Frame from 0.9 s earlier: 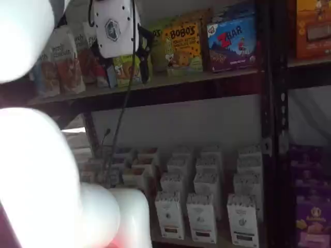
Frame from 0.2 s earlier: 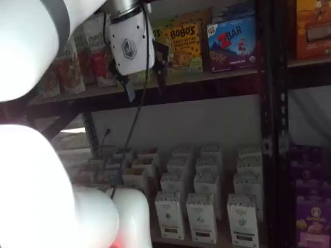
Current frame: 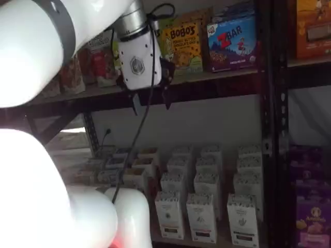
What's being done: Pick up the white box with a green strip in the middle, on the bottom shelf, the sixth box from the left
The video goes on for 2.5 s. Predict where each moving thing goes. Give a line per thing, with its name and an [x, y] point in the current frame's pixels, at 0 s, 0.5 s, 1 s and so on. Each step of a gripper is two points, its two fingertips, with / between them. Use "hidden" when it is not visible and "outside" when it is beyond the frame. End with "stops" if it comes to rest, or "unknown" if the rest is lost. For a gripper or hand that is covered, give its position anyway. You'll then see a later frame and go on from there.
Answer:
gripper: [140, 109]/[168, 103] [158, 147]/[183, 145] [171, 177]/[195, 176] [180, 196]/[204, 196] [191, 202]/[213, 202] [197, 203]/[219, 202]

